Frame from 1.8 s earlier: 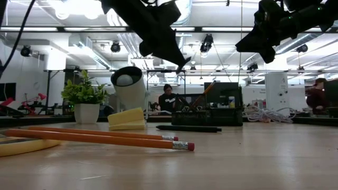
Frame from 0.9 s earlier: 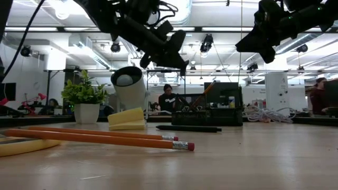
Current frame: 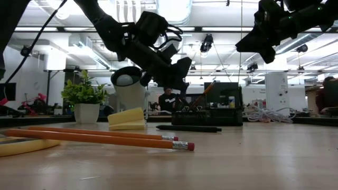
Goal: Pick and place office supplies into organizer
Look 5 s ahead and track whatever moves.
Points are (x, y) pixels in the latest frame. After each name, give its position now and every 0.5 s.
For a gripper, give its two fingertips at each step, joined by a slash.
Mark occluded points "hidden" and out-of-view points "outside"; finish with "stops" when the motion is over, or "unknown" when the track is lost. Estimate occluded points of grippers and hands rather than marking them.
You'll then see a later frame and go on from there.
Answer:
black binder clip: (183, 92) (180, 98) (178, 100) (178, 102) (182, 107) (184, 110) (184, 111) (184, 112) hidden hidden hidden
robot's left gripper: (182, 86)/(184, 85) (178, 90)/(180, 90) (179, 93)/(181, 92) (179, 94)/(180, 93) (179, 99)/(181, 98) (180, 101)/(182, 100) (179, 100)/(181, 99) (178, 100)/(183, 98) (179, 99)/(186, 95) (185, 93)/(191, 88) (190, 72)/(196, 66)

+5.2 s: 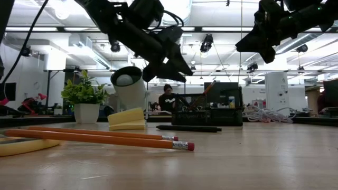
orange pencil: (101, 134) (101, 134) (101, 134) (101, 134) (101, 134) (101, 134) (101, 134) (101, 133) (101, 129) (112, 113) (135, 93)
robot's left gripper: (186, 77)/(192, 71) (170, 73)/(174, 65) (148, 55)/(146, 43) (127, 73)/(117, 60) (102, 114)/(93, 106) (94, 137)/(84, 134) (96, 138)/(87, 137) (93, 140)/(90, 139) (91, 137)/(90, 137) (103, 123)/(102, 123) (147, 83)/(147, 83)

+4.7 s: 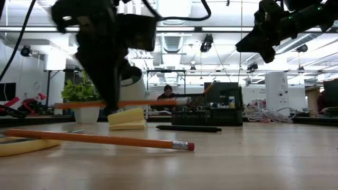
orange pencil: (119, 104) (146, 87) (173, 69) (189, 60) (190, 57) (195, 55) (196, 59) (192, 60) (190, 60) (192, 68) (196, 76)
robot's left gripper: (117, 107)/(117, 107) (166, 71)/(166, 70) (183, 62)/(184, 62) (191, 59)/(192, 59) (191, 55)/(192, 55) (195, 53)/(196, 52) (195, 58)/(196, 58) (192, 59)/(192, 59) (190, 58)/(191, 57) (192, 68)/(193, 68) (195, 77)/(195, 77)

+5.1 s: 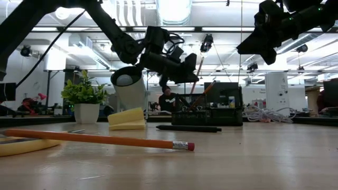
orange pencil: (196, 77) (196, 83) (197, 87) (199, 98) stops
robot's left gripper: (196, 77)/(196, 77) (195, 85)/(195, 85) (195, 90)/(195, 90) (195, 89)/(197, 89) (194, 78)/(197, 78) (198, 50)/(200, 48) (200, 38)/(201, 34) (197, 38)/(197, 28) (177, 34)/(175, 19) (145, 38)/(142, 16) (136, 34)/(135, 9)

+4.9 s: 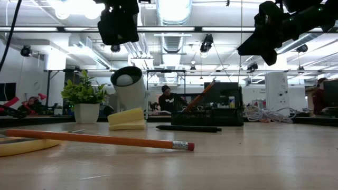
orange pencil: (98, 139) (98, 139) (98, 139) (98, 139) (98, 139) (104, 137) (101, 130) (115, 111) (143, 89) (170, 68) (192, 52)
robot's left gripper: (139, 33)/(139, 7) (106, 64)/(96, 39) (92, 105)/(79, 92) (84, 132)/(70, 126) (79, 152)/(64, 153) (75, 153)/(71, 154) (73, 144)/(72, 144) (94, 117)/(94, 117) (129, 89)/(129, 89) (164, 69)/(164, 69) (195, 51)/(195, 50)
robot's right gripper: (237, 51)/(237, 54) (239, 55)/(239, 57) (240, 57)/(240, 59) stops

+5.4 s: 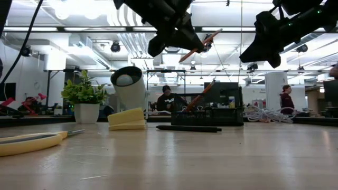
orange pencil: (200, 46) (200, 45) (200, 42) (199, 41) (198, 50) (196, 59) (194, 68) (191, 79) (190, 85) stops
robot's left gripper: (202, 47)/(202, 46) (201, 47)/(201, 46) (198, 41)/(198, 41) (199, 42)/(199, 42) (201, 56)/(201, 56) (195, 61)/(195, 61) (193, 70)/(193, 70) (191, 79)/(191, 79) (188, 87)/(189, 87) stops

